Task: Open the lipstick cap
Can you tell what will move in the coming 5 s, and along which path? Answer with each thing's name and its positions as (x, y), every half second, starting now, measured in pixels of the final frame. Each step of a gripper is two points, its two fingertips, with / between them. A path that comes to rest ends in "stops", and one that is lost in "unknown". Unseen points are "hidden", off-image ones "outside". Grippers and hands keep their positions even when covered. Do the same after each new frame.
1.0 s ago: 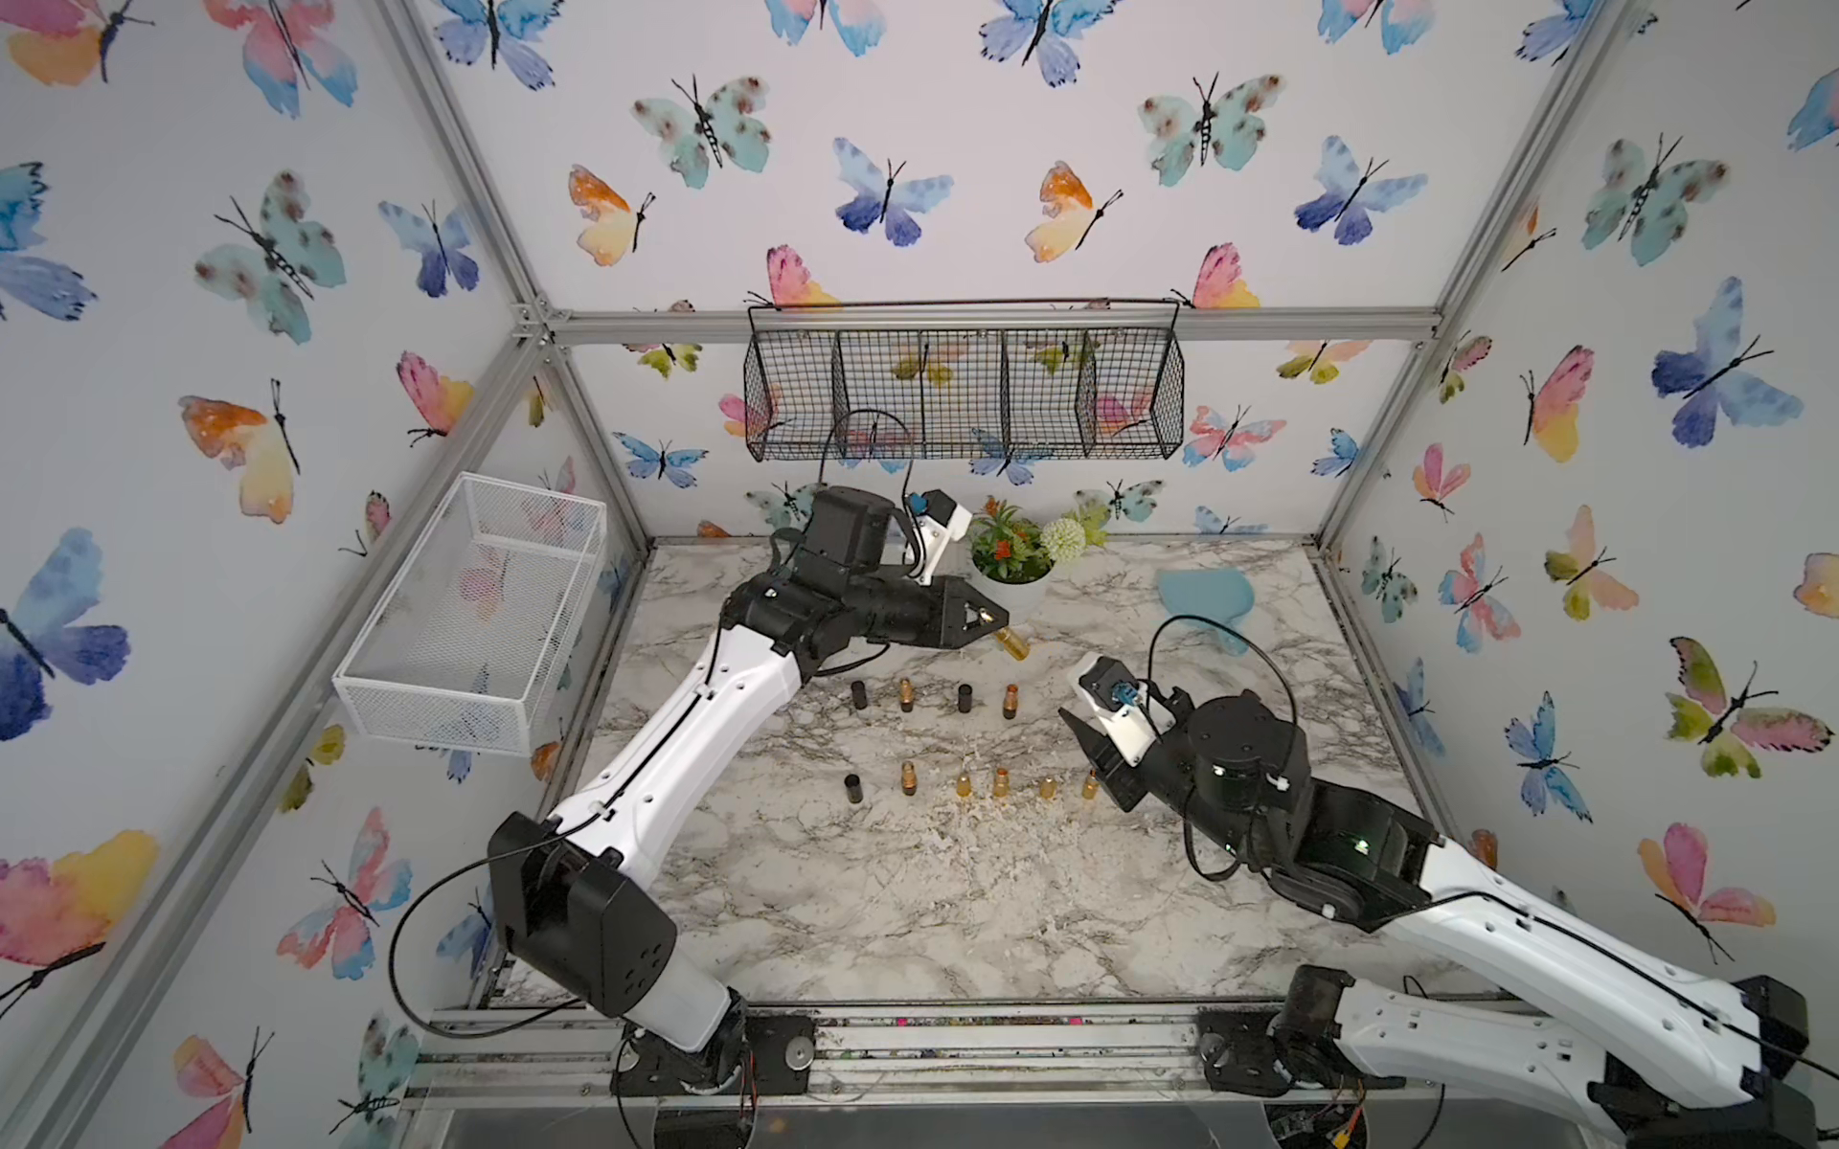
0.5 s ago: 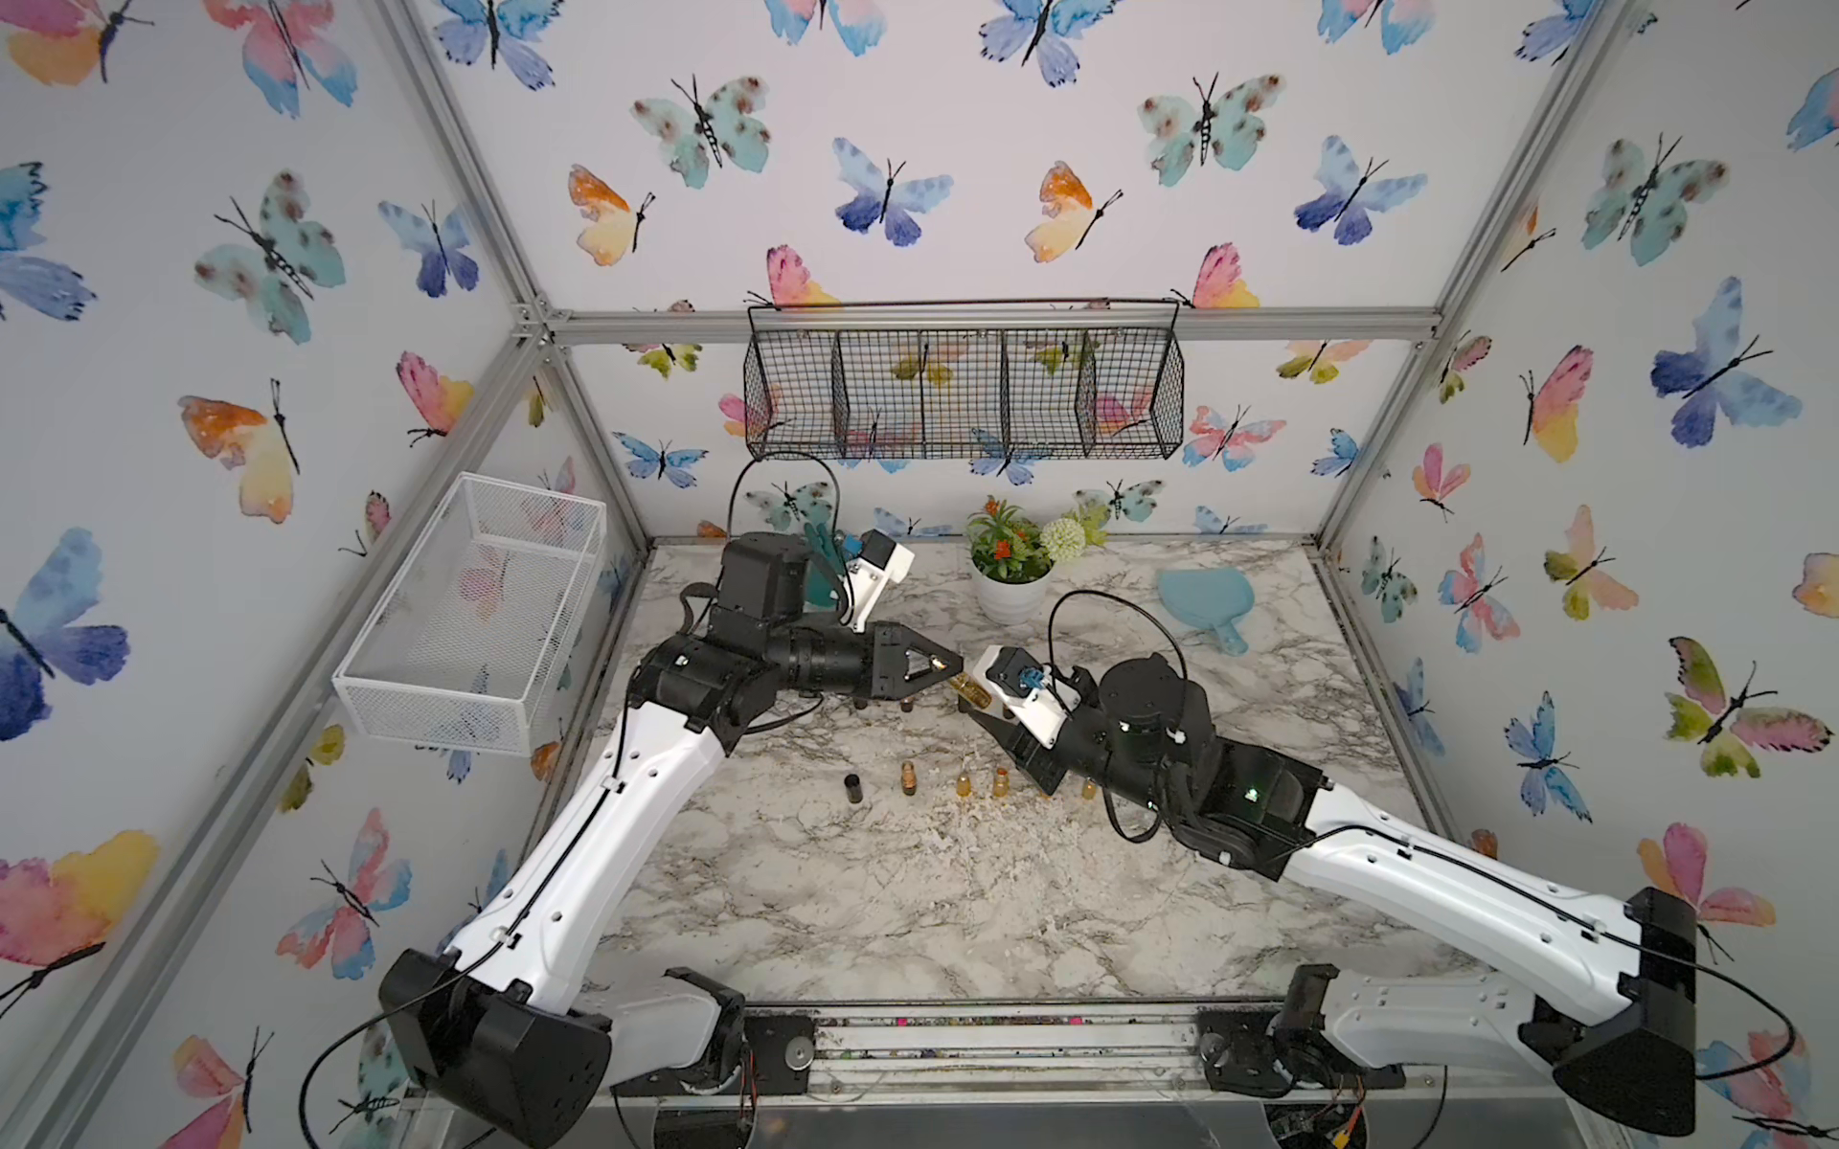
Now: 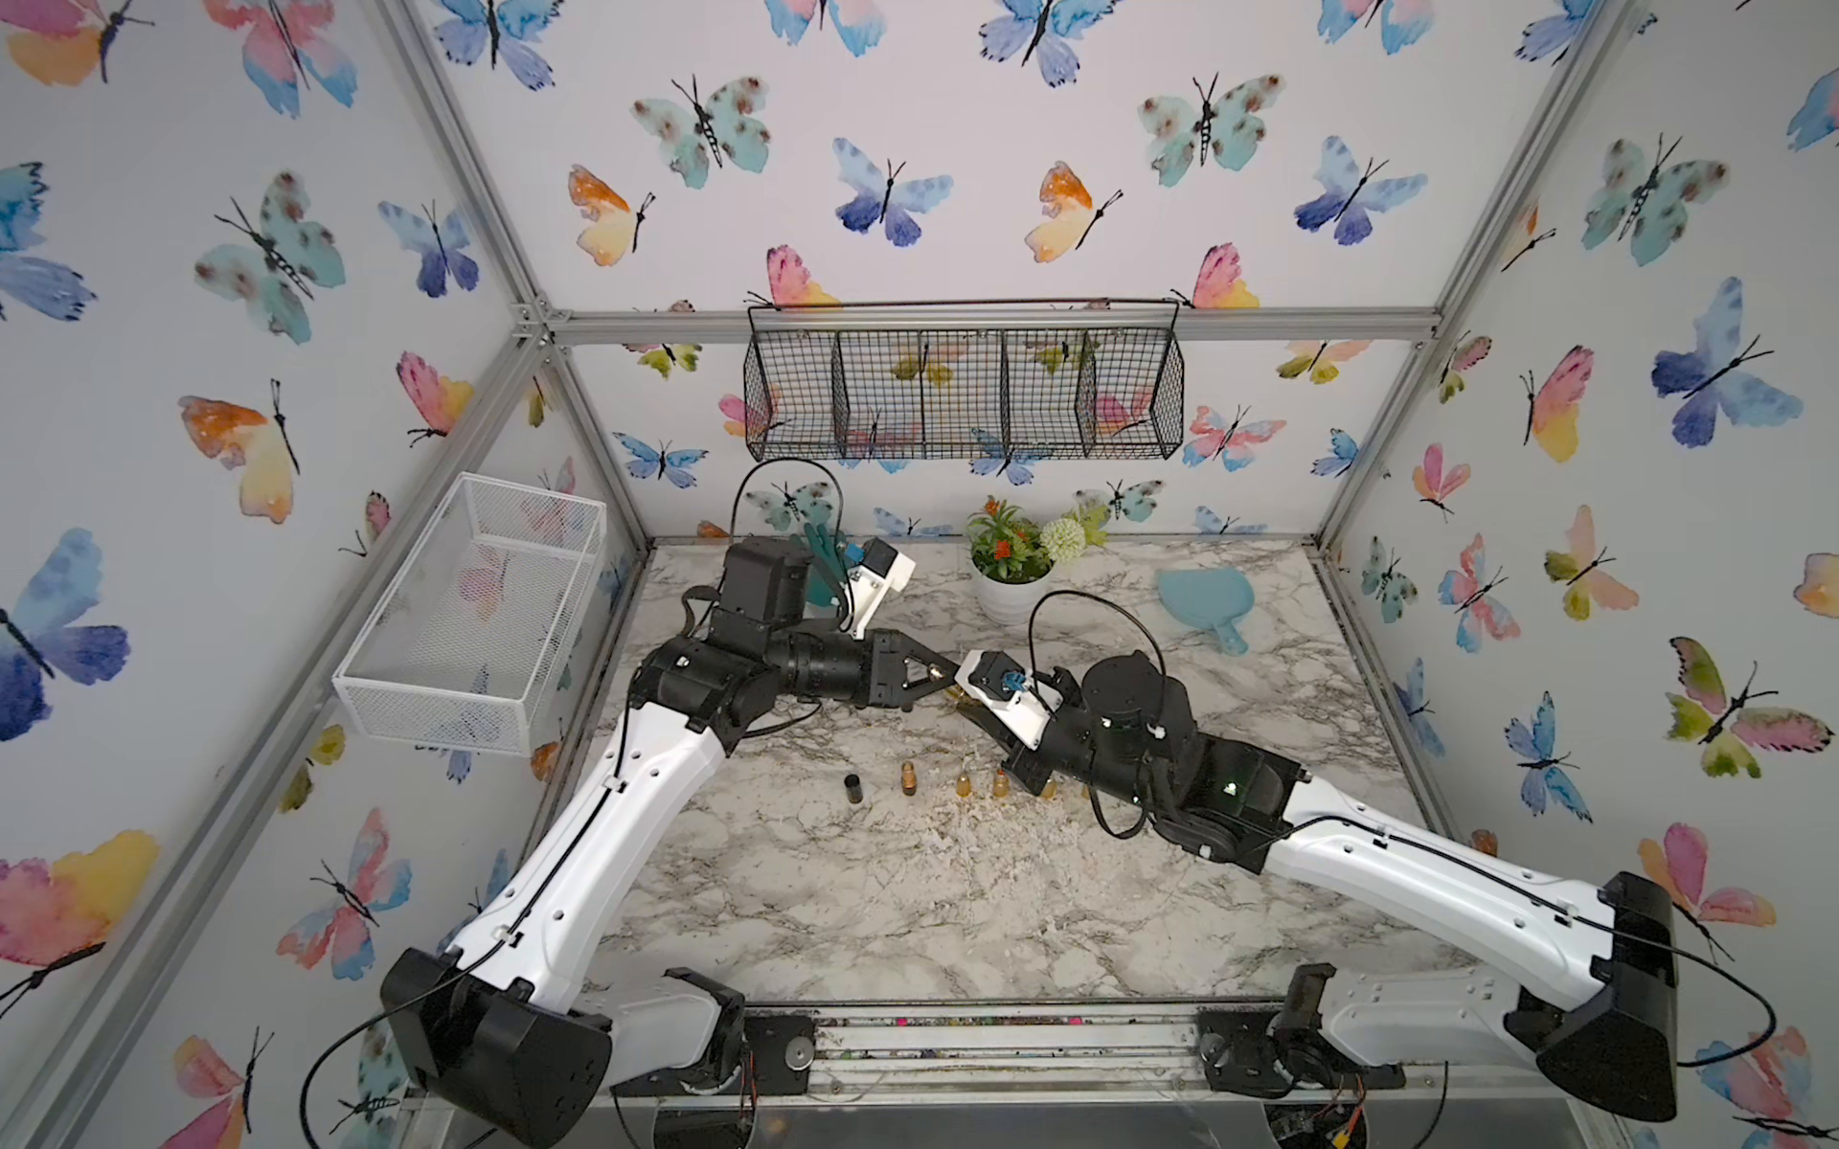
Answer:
gold lipstick base: (945, 684) (907, 641) hidden hidden hidden hidden (1057, 707) hidden hidden hidden hidden
gold lipstick cap: (963, 695) (1015, 688) (1101, 679) (1134, 687) (1131, 696) (1131, 698) (1117, 696) (1024, 700) (988, 695) (982, 691) (975, 687)
left gripper: (945, 684)/(957, 669) (907, 638)/(919, 626) (993, 641)/(1009, 623) (1051, 683)/(1071, 668) (1054, 712)/(1077, 700) (1049, 718)/(1073, 707) (1054, 688)/(1085, 680) (992, 653)/(1009, 635) (971, 692)/(988, 672) stops
right gripper: (957, 704)/(971, 689) (1014, 704)/(1026, 687) (1097, 698)/(1114, 685) (1129, 707)/(1149, 696) (1126, 716)/(1145, 704) (1128, 718)/(1145, 704) (1114, 715)/(1130, 700) (1021, 713)/(1036, 698) (986, 710)/(1000, 692) stops

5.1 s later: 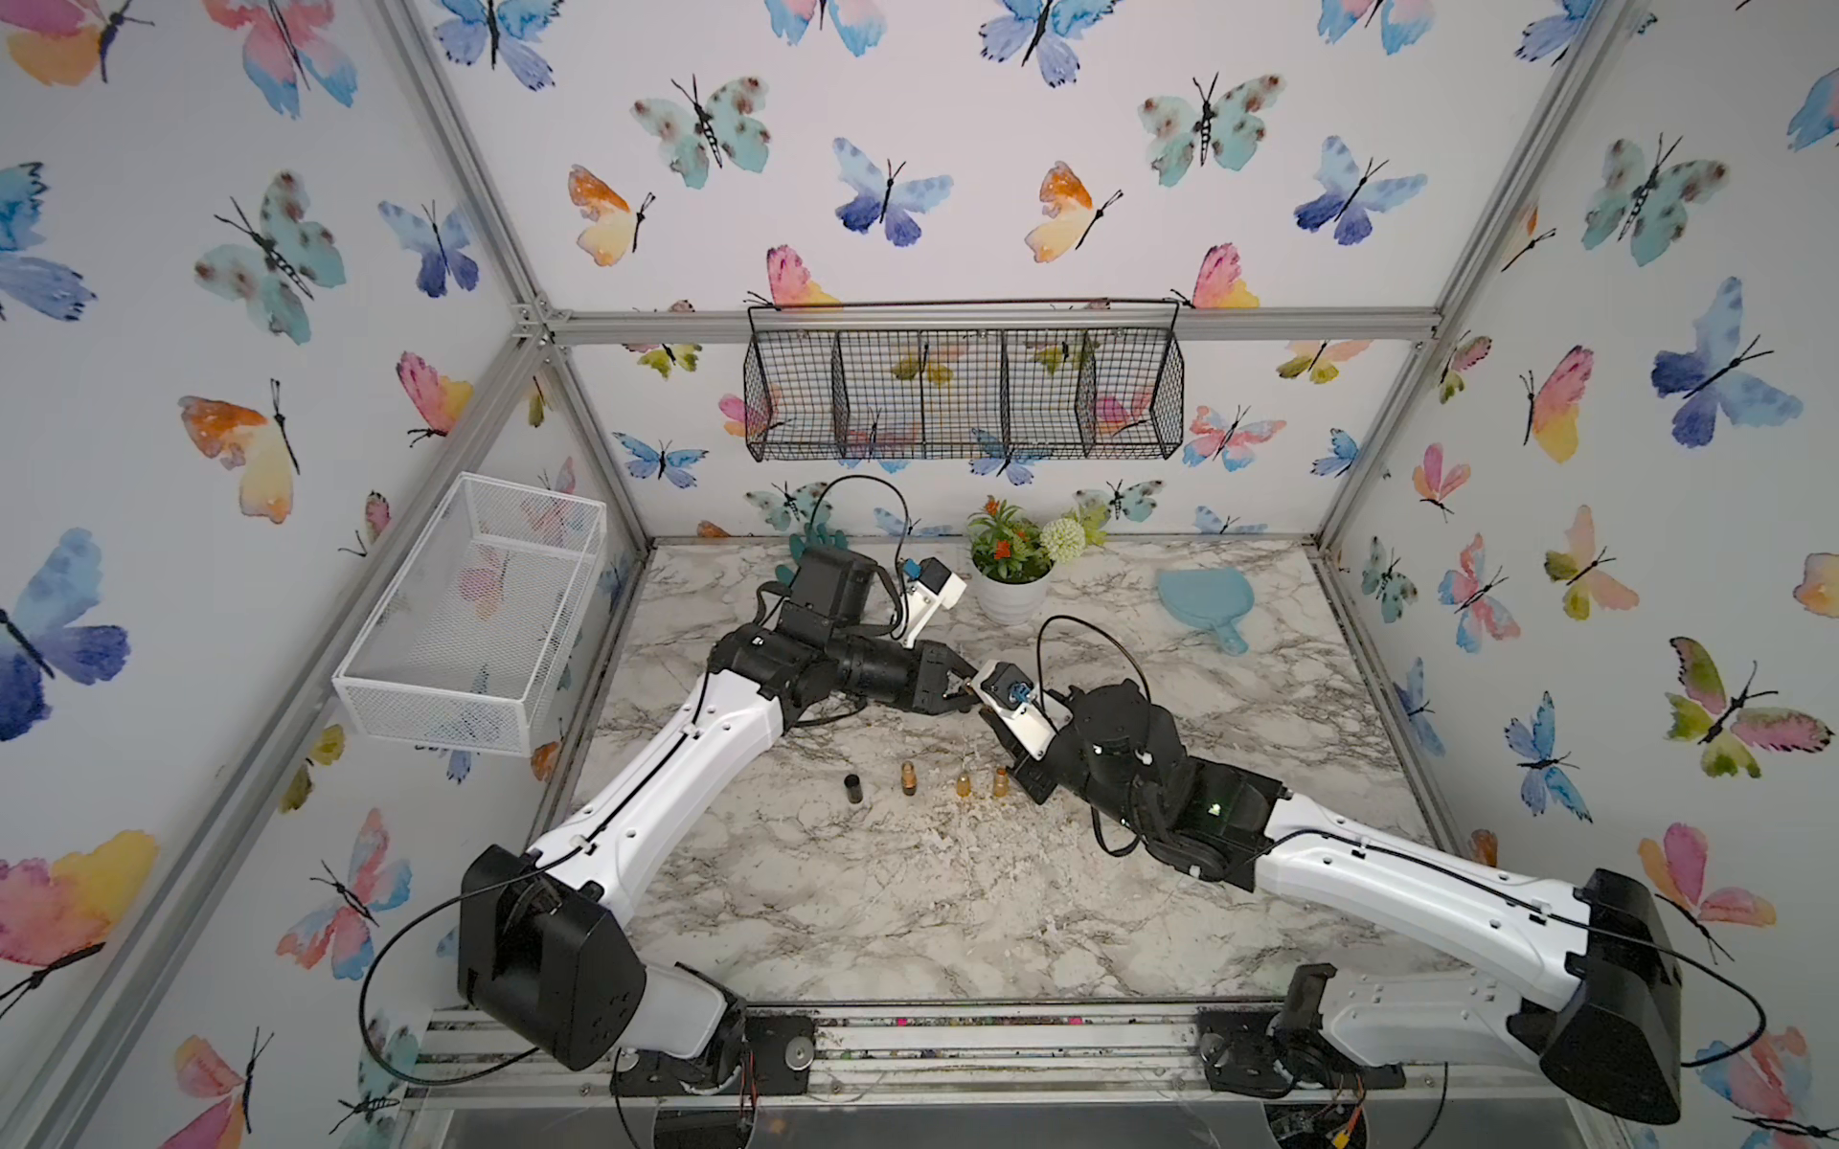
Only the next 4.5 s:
gold lipstick cap: (974, 687) (1000, 655) hidden hidden hidden hidden (1100, 701) stops
left gripper: (968, 698)/(980, 678) (1014, 656)/(1027, 644) (1105, 698)/(1123, 684) (1100, 711)/(1120, 697) (1096, 717)/(1118, 705) (1023, 677)/(1037, 645) (907, 659)/(908, 607) (810, 722)/(804, 669) (799, 747)/(793, 691) (790, 767)/(785, 710)
right gripper: (977, 704)/(991, 687) (1034, 705)/(1056, 679) (1107, 702)/(1140, 674) (1134, 707)/(1171, 682) (1130, 712)/(1165, 686) (1128, 682)/(1171, 666) (1152, 653)/(1201, 649) (1205, 664)/(1248, 664) (1206, 678)/(1249, 680) (1207, 689)/(1250, 692)

